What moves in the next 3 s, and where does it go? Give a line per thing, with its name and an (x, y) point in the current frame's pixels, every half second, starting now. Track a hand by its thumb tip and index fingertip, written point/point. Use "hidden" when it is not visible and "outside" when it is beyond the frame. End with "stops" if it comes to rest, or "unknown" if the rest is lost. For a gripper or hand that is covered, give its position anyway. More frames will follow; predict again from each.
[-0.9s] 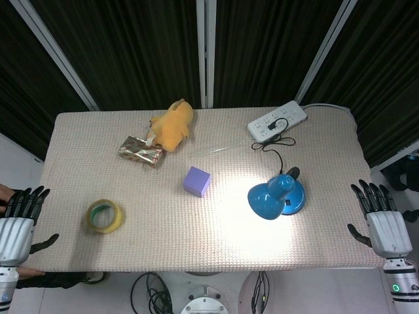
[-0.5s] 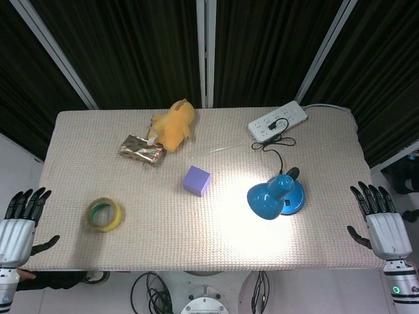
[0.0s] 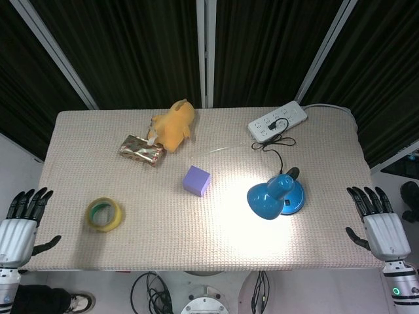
right robot hand: (347, 228)/(348, 188) (318, 233)/(308, 201) (301, 227)/(291, 200) (300, 227)/(289, 200) (300, 227)/(288, 200) (299, 227)/(287, 200) (328, 221)/(322, 190)

